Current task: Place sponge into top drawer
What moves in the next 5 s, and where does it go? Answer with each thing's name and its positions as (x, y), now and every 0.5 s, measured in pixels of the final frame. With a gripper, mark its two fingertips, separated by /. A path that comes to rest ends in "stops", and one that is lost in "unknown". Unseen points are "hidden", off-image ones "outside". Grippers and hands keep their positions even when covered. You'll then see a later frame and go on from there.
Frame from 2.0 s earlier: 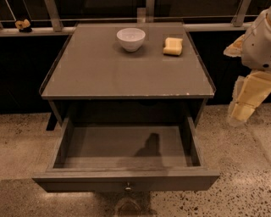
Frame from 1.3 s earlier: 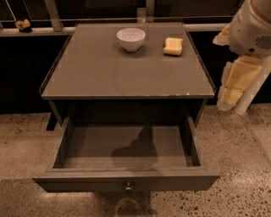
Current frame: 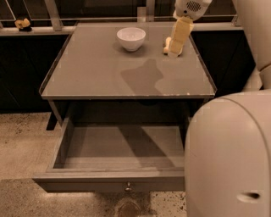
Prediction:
robot gripper: (172, 56)/(174, 17) (170, 51)/(174, 10) (174, 48)/(180, 6) (187, 47)/(194, 6) (192, 50)/(200, 6) (187, 48)/(196, 5) (182, 46)/(191, 4) (179, 53)/(189, 12) (178, 63)/(188, 28) (173, 66)/(185, 34) (170, 62)/(184, 30)

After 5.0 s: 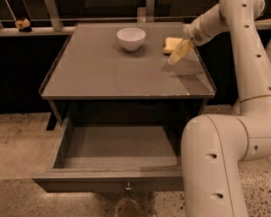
yellow sponge: (173, 47) (173, 47) (173, 47) (173, 47) (173, 47) (173, 47) (173, 47) (173, 47) (172, 47) (170, 48) (167, 49)
robot gripper: (170, 62)/(184, 30) (162, 57)/(180, 28) (158, 56)/(177, 27) (157, 53)/(177, 26) (156, 48)/(177, 24) (155, 54)/(174, 30) (154, 59)/(170, 37) (155, 59)/(168, 39) (155, 58)/(166, 41) (156, 58)/(164, 44) (156, 57)/(162, 47)

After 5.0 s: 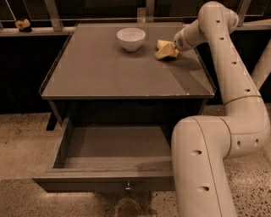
yellow sponge: (167, 49) (167, 49) (174, 50) (194, 38) (197, 38) (199, 34) (211, 20) (236, 1) hidden hidden (233, 6)
robot gripper: (156, 57)/(162, 47) (156, 57)/(162, 47) (166, 56)/(171, 46) (185, 45)/(191, 35) (190, 45)/(195, 34) (191, 42)/(196, 30) (204, 30)/(210, 15) (227, 7)/(235, 0) (232, 3)/(240, 0) (225, 9)/(235, 0) (220, 22)/(235, 0)

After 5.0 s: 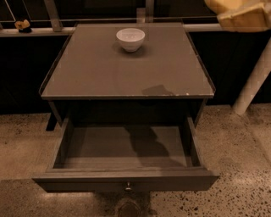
yellow sponge: (233, 6) (246, 8) (243, 25) (228, 62) (214, 86) (199, 98) (179, 118) (178, 120) (175, 125) (172, 134) (169, 137)
robot gripper: (220, 22)/(235, 0) (232, 25)/(247, 0) (230, 45)/(249, 9) (217, 82)/(233, 47) (205, 105)/(219, 71) (192, 114)/(205, 86) (174, 131)/(185, 109) (173, 132)/(184, 111) (170, 136)/(180, 117) (167, 143)/(177, 128) (165, 146)/(175, 132)

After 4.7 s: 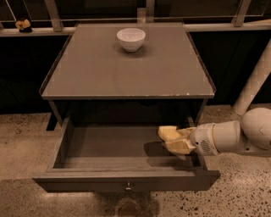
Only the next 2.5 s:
yellow sponge: (171, 136) (168, 137) (164, 140) (160, 144) (158, 145) (155, 146)
robot gripper: (166, 145)/(176, 131) (164, 146)/(174, 132) (161, 148)/(170, 136) (156, 152)/(164, 140) (154, 153)/(162, 142) (152, 155)/(163, 141)

